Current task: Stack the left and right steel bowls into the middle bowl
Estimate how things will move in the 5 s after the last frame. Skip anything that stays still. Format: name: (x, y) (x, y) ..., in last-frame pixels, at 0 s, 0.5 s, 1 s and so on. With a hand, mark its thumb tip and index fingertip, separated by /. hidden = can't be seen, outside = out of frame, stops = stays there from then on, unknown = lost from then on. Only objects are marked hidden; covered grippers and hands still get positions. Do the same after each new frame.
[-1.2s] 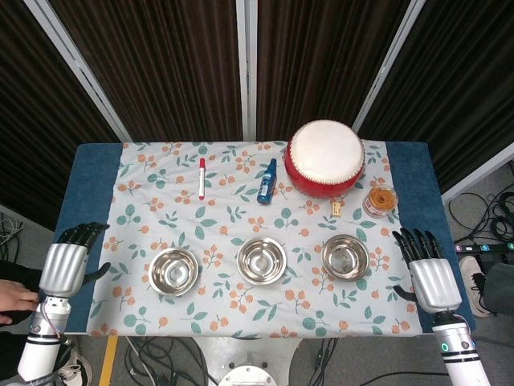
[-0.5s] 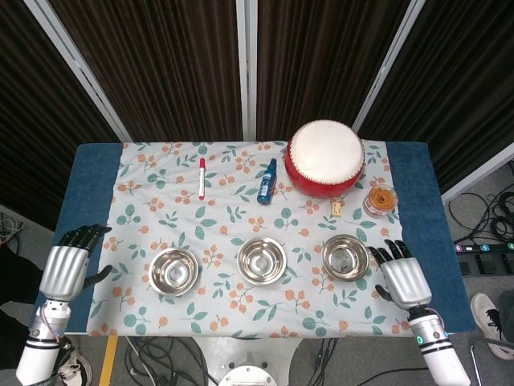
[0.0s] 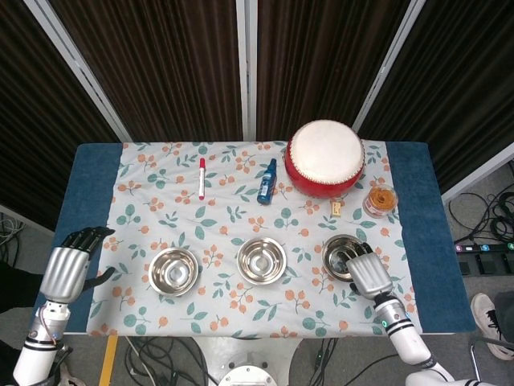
steel bowl: (345, 257) (346, 254) (345, 247) (324, 240) (287, 242) (266, 255) (258, 263) stops
steel bowl: (173, 271) (173, 271) (173, 271) (173, 271) (173, 271) (173, 271) (173, 271) (173, 271) (173, 271) (174, 268) (183, 263)
left robot hand: (114, 269)/(114, 231) (115, 268)/(115, 231) (116, 268)/(116, 231) (112, 266)/(112, 229) (103, 265)/(100, 225) (99, 266)/(93, 225) (119, 279)/(121, 240) (155, 301)/(169, 267) (167, 300)/(182, 275) (170, 293)/(181, 273) (178, 288)/(189, 269)
right robot hand: (351, 285)/(340, 253) (342, 276)/(335, 253) (337, 268)/(331, 248) (319, 263)/(312, 244) (284, 266)/(276, 248) (278, 274)/(260, 247) (303, 266)/(277, 220) (328, 248)/(312, 194) (342, 245)/(330, 190) (347, 245)/(336, 190) (351, 241)/(343, 184)

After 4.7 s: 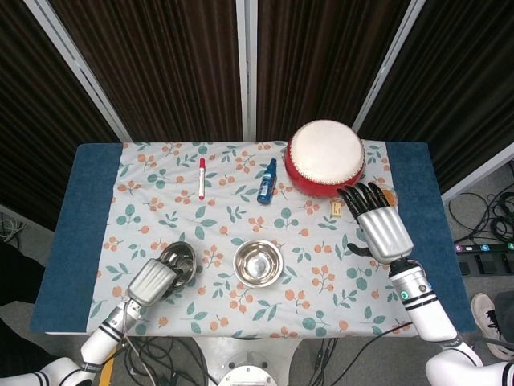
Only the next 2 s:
steel bowl: (175, 266) (188, 261) (243, 263) (259, 261) (259, 261)
left robot hand: (172, 291)/(183, 273) (182, 285)/(194, 267) (239, 285)/(250, 269) (231, 276)/(252, 252) (190, 263)/(209, 231)
right robot hand: (349, 245)/(337, 190) (353, 238)/(347, 180) (374, 228)/(379, 165) (381, 229)/(389, 166) (380, 244)/(381, 185)

